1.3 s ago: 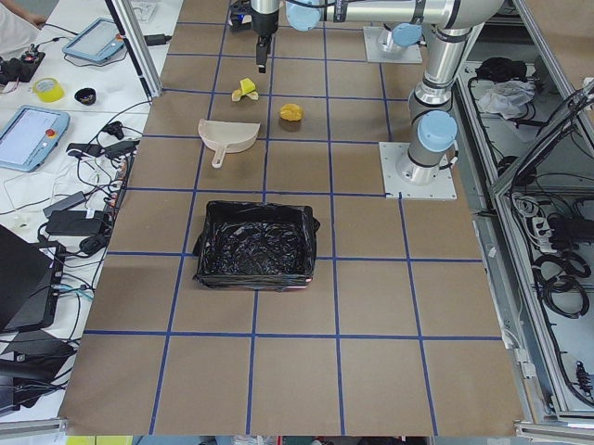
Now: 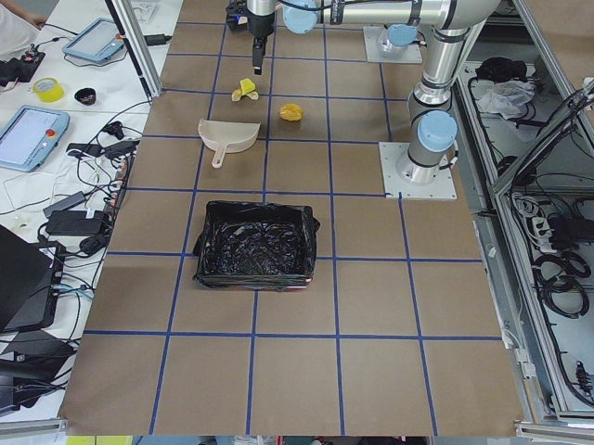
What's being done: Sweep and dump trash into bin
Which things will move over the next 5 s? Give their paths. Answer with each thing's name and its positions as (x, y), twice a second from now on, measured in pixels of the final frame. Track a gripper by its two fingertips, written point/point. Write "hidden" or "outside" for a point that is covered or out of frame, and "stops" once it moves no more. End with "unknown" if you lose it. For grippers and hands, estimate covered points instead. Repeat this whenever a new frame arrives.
beige dustpan: (228, 138) (228, 138) (228, 138) (228, 138) (228, 138) (228, 138) (228, 138) (225, 138) (226, 134) (228, 128) (230, 122)
beige hand brush with black bristles: hidden hidden hidden (251, 19) (249, 15) (247, 12) (244, 9) (246, 21) (247, 38) (249, 54) (250, 71)
left gripper: (257, 75)/(258, 69) (243, 93)/(254, 89) (228, 111)/(250, 109) (213, 129)/(245, 129) (211, 139)/(240, 140) (210, 149)/(235, 149) (209, 158)/(230, 158) (214, 159)/(225, 159) (215, 153)/(224, 154) (215, 146)/(224, 147) (215, 139)/(224, 141)
right gripper: outside outside outside (282, 11)/(279, 6) (280, 9)/(278, 5) (278, 6)/(276, 2) (276, 3)/(274, 0) (276, 22)/(275, 18) (276, 39)/(275, 35) (277, 54)/(276, 50) (277, 70)/(276, 65)

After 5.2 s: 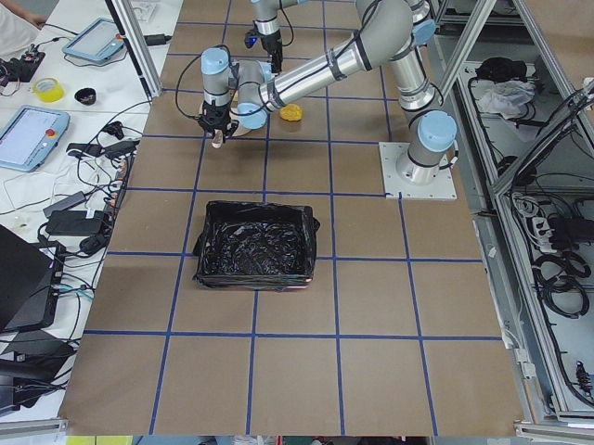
beige dustpan: (230, 121) (231, 121) (233, 121) (238, 122) (257, 128) (276, 134) (281, 135) (280, 134) (263, 122) (247, 113) (251, 146)
beige hand brush with black bristles: (251, 76) (256, 75) (261, 74) (265, 73) hidden hidden hidden (292, 113) (268, 69) (245, 27) (248, 21)
yellow sponge piece: hidden hidden hidden (242, 118) (261, 124) (279, 130) (283, 131) (282, 130) (268, 120) (256, 114) (256, 146)
pale yellow curved peel: hidden hidden hidden (239, 123) (257, 128) (275, 134) (280, 135) (279, 134) (265, 123) (253, 115) (255, 145)
orange bread-like lump: (291, 112) (291, 112) (291, 112) (291, 112) (291, 112) (291, 112) hidden hidden hidden (252, 107) (253, 138)
left gripper: (215, 137)/(224, 139) (215, 136)/(223, 138) (214, 135)/(222, 138) (217, 136)/(226, 139) (235, 142)/(243, 145) (252, 148)/(260, 151) (257, 148)/(265, 152) (256, 147)/(264, 151) (243, 139)/(252, 141) (232, 134)/(241, 135) (226, 166)/(235, 169)
right gripper: (278, 74)/(277, 70) (282, 72)/(280, 68) (286, 70)/(284, 66) (293, 70)/(290, 66) (309, 77)/(306, 73) (326, 84)/(322, 80) (325, 92)/(322, 88) (318, 98)/(315, 94) (296, 61)/(294, 57) (277, 26)/(276, 22) (279, 19)/(277, 14)

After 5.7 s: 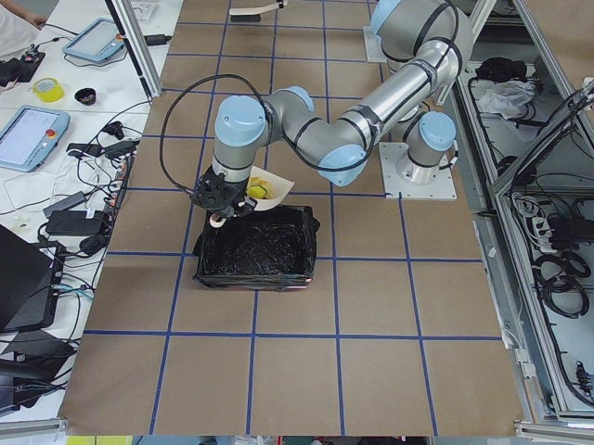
beige dustpan: (257, 192) (241, 215) (225, 238) (214, 234) (205, 222) (208, 196) (222, 157) (230, 132) (225, 136) stops
yellow sponge piece: (256, 192) (244, 216) (232, 240) (231, 240) (233, 232) stops
pale yellow curved peel: (259, 188) (249, 211) (239, 235) (247, 248) (261, 259) (267, 263) stops
orange bread-like lump: (253, 183) (258, 201) (263, 218) (269, 225) (277, 228) stops
left gripper: (218, 211)/(227, 216) (198, 230)/(207, 236) (178, 248)/(187, 256) (172, 231)/(177, 241) (169, 204)/(170, 215) (176, 178)/(177, 188) (190, 153)/(196, 161) (201, 140)/(210, 145) (205, 151)/(214, 153) stops

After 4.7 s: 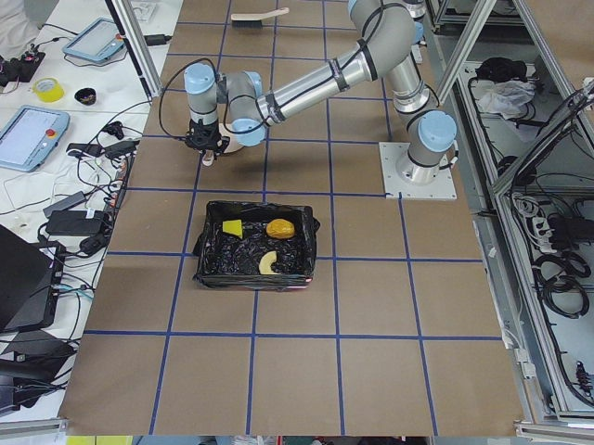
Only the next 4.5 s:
left gripper: (206, 154)/(214, 156) (209, 155)/(217, 156) (211, 156)/(219, 157) (213, 154)/(222, 155) (215, 152)/(224, 154) (217, 150)/(226, 152) (212, 148)/(226, 152) (209, 143)/(224, 146) (210, 133)/(217, 128) (223, 112)/(226, 105)

